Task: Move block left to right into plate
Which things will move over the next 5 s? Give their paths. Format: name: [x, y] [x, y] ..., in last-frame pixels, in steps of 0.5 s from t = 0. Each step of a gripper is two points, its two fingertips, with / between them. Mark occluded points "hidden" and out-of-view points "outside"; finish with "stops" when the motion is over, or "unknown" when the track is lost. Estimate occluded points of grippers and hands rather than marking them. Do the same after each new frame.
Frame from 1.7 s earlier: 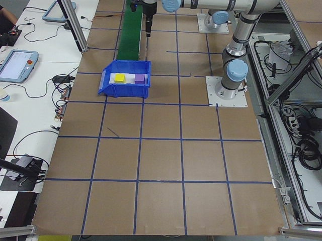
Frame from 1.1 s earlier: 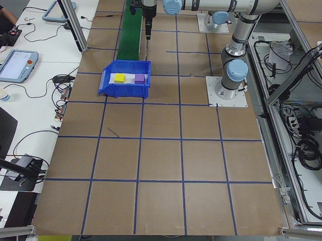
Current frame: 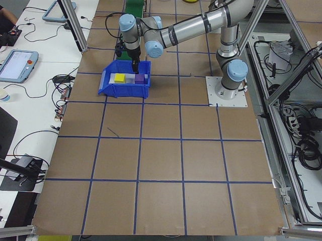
purple block: [140, 79] [140, 79] [140, 79] [139, 75] [136, 59] [133, 47] [132, 48] [131, 49] [130, 49] [130, 46] [130, 43]
robot's left gripper: [137, 73]/[138, 63] [139, 80]/[140, 70] [141, 83]/[142, 74] [140, 81]/[141, 80] [133, 72]/[133, 71] [135, 47]/[135, 45] [132, 47]/[132, 45] [131, 53]/[131, 44] [127, 49]/[127, 39] [120, 55]/[120, 45] [119, 69]/[120, 59]

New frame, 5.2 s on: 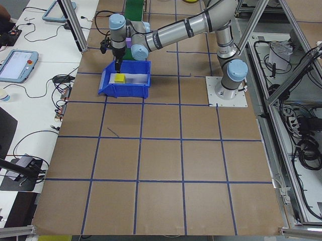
purple block: [130, 42] [131, 39] [131, 36] [132, 33] [132, 31] [133, 28] hidden hidden [133, 21] [134, 19] [134, 16]
yellow block: [120, 78] [120, 78] [119, 78] [119, 78] [120, 67] [122, 51] [125, 49] [127, 51] [129, 49] [129, 47] [130, 43]
robot's left gripper: [119, 72]/[120, 62] [117, 79]/[121, 69] [120, 84]/[123, 76] [119, 80]/[120, 77] [117, 55]/[118, 51] [123, 46]/[124, 42] [126, 55]/[128, 45] [126, 53]/[127, 43] [134, 41]/[135, 31] [149, 38]/[149, 28] [152, 41]/[151, 31]
robot's right gripper: outside outside outside outside outside outside outside outside outside outside [132, 1]/outside

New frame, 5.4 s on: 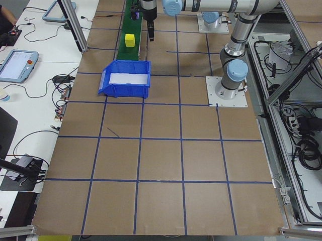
purple block: [134, 14] [135, 12] [135, 9] [135, 7] [136, 5] [136, 4] hidden hidden hidden hidden hidden
yellow block: [130, 40] [130, 38] [131, 35] [131, 32] [131, 29] [132, 26] [132, 24] [132, 21] [133, 19] [133, 16] [133, 14]
robot's right gripper: [132, 1]/outside [130, 1]/outside [129, 2]/[132, 1] [130, 4]/[132, 3] [133, 8]/[134, 8] [133, 1]/[133, 0] outside outside outside outside outside

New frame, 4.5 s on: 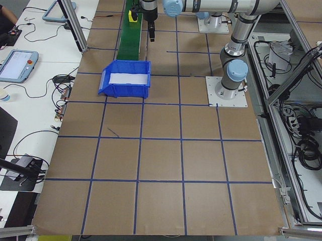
yellow block: [133, 17] [133, 14] [134, 12] [134, 10] [134, 7] hidden hidden hidden hidden hidden hidden
robot's right gripper: outside outside outside [129, 4]/[132, 2] [131, 9]/[134, 7] [135, 8]/[136, 7] outside outside outside outside outside

